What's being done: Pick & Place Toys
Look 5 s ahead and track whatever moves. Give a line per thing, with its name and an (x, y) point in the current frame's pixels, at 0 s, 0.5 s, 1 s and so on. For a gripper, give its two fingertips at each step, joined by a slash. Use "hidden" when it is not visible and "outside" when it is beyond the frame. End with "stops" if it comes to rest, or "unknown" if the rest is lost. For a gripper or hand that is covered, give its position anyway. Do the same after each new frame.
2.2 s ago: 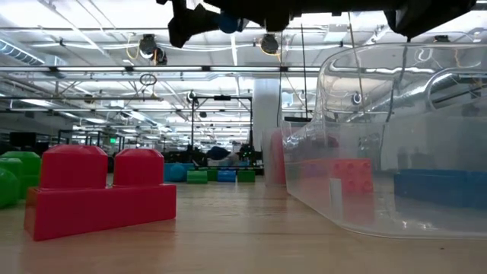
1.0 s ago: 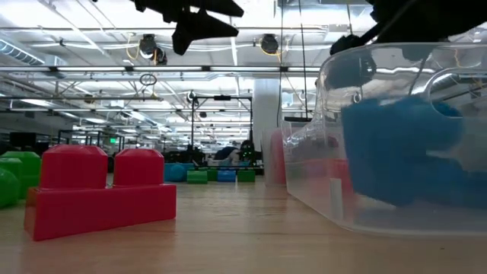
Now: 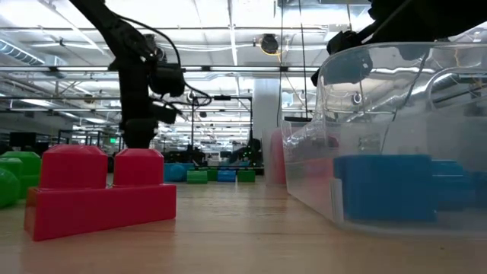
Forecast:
large blue toy block: (401, 188) (401, 188) (401, 188) (401, 188) (401, 188) (401, 188) (401, 188) (402, 188) (406, 189) (409, 190) (411, 191)
yellow toy block: hidden hidden hidden (187, 108) (230, 44) (240, 39) (249, 34) (267, 49) (298, 96) (330, 142) (348, 170)
robot's left gripper: (140, 161)/(145, 165) (132, 171)/(130, 181) (138, 175)/(138, 179) (186, 118)/(188, 118) (242, 41)/(243, 34) (253, 37)/(256, 28) (254, 35)/(256, 26) (255, 30)/(258, 18) (249, 55)/(254, 20) (248, 59)/(256, 24) (135, 112)/(146, 77)
robot's right gripper: (354, 62)/(307, 92) (355, 62)/(308, 92) (356, 67)/(309, 96) (353, 37)/(307, 72) (277, 31)/(273, 57) (245, 8)/(249, 35) (243, 28)/(244, 36) (247, 17)/(248, 25) (295, 26)/(286, 39) (344, 68)/(317, 92) (349, 65)/(318, 93)

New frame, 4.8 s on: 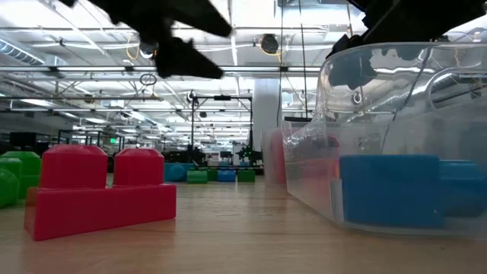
robot's left gripper: (225, 73)/(231, 33) (20, 139)/(53, 140) outside outside (55, 166)/(57, 167) outside outside outside outside outside outside
robot's right gripper: (348, 65)/(317, 92) (347, 63)/(316, 91) (347, 62)/(315, 90) (347, 62)/(315, 89) (345, 57)/(313, 86) stops

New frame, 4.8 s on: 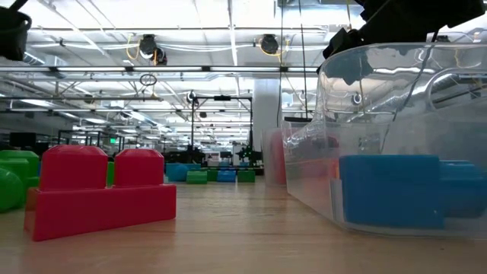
yellow toy block: hidden hidden hidden hidden hidden hidden hidden hidden (216, 9) (224, 7) (255, 9)
robot's left gripper: outside outside outside outside outside outside outside (155, 46)/(155, 31) (227, 24)/(228, 9) (234, 14)/outside (234, 17)/(235, 1)
robot's right gripper: (344, 55)/(312, 84) (344, 55)/(312, 84) (344, 55)/(312, 84) (344, 55)/(312, 84) (344, 55)/(312, 84) (344, 55)/(312, 84) (343, 55)/(312, 84) (307, 24)/(285, 53) outside/(241, 12) outside/(218, 23) (215, 1)/(216, 12)

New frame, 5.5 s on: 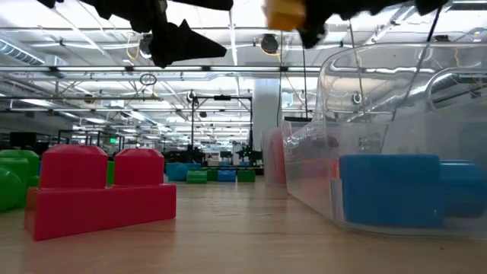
yellow toy block: (285, 11) (379, 67) (327, 181) stops
blue toy block: hidden hidden hidden hidden hidden hidden hidden hidden (201, 30) (205, 19) (206, 18)
robot's left gripper: (226, 49)/(230, 4) (225, 59)/(234, 12) (151, 125)/(172, 100) (42, 145)/(77, 153) (17, 173)/(50, 184) outside/(18, 185) outside/(9, 183) (71, 167)/(79, 168) (199, 54)/(200, 42) (212, 42)/(212, 30) (212, 43)/(211, 30)
robot's right gripper: (264, 7)/(259, 19) (360, 82)/(340, 95) (370, 87)/(342, 104) (369, 84)/(340, 102) (369, 85)/(341, 102) (369, 86)/(341, 102) (368, 86)/(341, 102) (363, 84)/(338, 100) (272, 32)/(267, 50) (218, 9)/(222, 43) (196, 11)/(199, 37)

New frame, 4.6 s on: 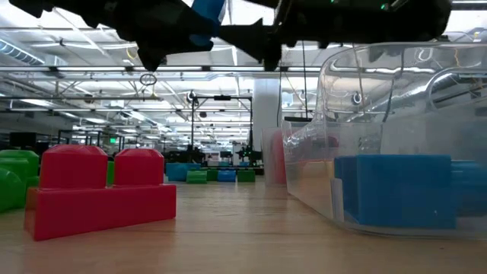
blue toy block: (206, 17) (205, 18) (292, 24) (368, 51) (415, 98) (413, 104) (407, 126) (400, 147) (399, 151) stops
robot's left gripper: (213, 42)/(212, 29) (212, 43)/(211, 30) (211, 48)/(210, 24) (212, 52)/(213, 29) (213, 56)/(214, 35) (212, 57)/(214, 35) (212, 62)/(214, 42) (168, 145)/(190, 134) (186, 147)/(186, 152) (182, 173)/(180, 179) (188, 171)/(187, 176)
robot's right gripper: (209, 4)/(212, 41) (196, 15)/(199, 34) (229, 10)/(226, 23) (359, 67)/(343, 81) (381, 102)/(364, 114) (379, 93)/(357, 108) (387, 66)/(340, 103) (385, 64)/(338, 101) (388, 72)/(341, 106) (389, 76)/(342, 109) (389, 77)/(343, 110)

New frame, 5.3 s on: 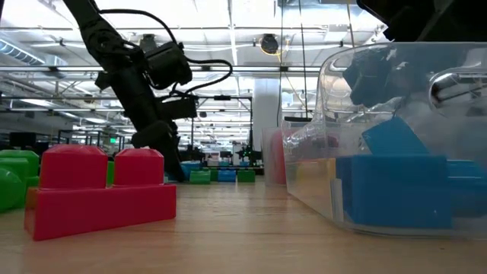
large blue toy block: (413, 191) (413, 191) (413, 191) (413, 191) (413, 191) (415, 190) (417, 190) (420, 190) (426, 193) stops
blue toy block: (399, 151) (399, 151) (399, 151) (399, 151) (399, 151) (402, 151) (405, 150) (408, 150) stops
light blue toy block: (183, 170) (202, 103) (203, 58) (201, 57) (214, 63) (273, 82) (332, 101) (369, 124) (373, 151) stops
robot's left gripper: (187, 171)/(185, 176) (209, 107)/(207, 107) (206, 57)/(209, 70) (208, 56)/(211, 69) (207, 59)/(210, 71) (207, 53)/(212, 61) (211, 49)/(215, 52) (218, 52)/(220, 51) (198, 67)/(209, 65) (143, 154)/(142, 154) (160, 157)/(145, 163)
robot's right gripper: (389, 77)/(343, 110) (349, 78)/(319, 103) (250, 49)/(255, 75) (201, 47)/(212, 76) (186, 52)/(196, 75) (202, 48)/(204, 58) (291, 34)/(284, 48) (341, 127)/(327, 137) (352, 20)/(316, 72) outside/(311, 35) (358, 0)/(315, 45)

